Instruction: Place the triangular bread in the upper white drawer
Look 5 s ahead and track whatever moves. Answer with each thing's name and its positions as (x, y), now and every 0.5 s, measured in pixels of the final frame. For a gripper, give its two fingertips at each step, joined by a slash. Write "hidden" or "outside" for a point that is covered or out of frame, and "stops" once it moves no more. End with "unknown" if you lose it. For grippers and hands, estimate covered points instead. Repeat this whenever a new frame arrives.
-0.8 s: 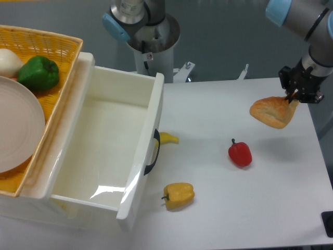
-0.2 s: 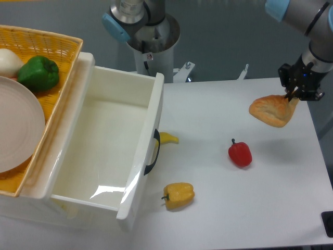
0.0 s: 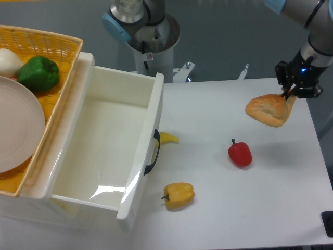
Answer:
triangular bread: (270, 110) (257, 110) (226, 112) (189, 116) (153, 120) (125, 125) (110, 132) (111, 143) (118, 153) (116, 158) (116, 158)
gripper: (286, 97)/(286, 97) (270, 96)/(270, 96) (239, 96)/(239, 96) (208, 102)/(208, 102) (168, 104)/(168, 104) (140, 111)/(140, 111) (127, 119)/(126, 118) (126, 127)/(119, 121) (128, 133)/(113, 121) (140, 133)/(121, 119) (189, 125)/(157, 107)

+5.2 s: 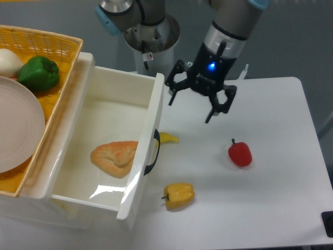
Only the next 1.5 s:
gripper: (206, 121)/(173, 104) (240, 106)/(208, 94) (270, 97)/(242, 81) (274, 94)/(250, 75)

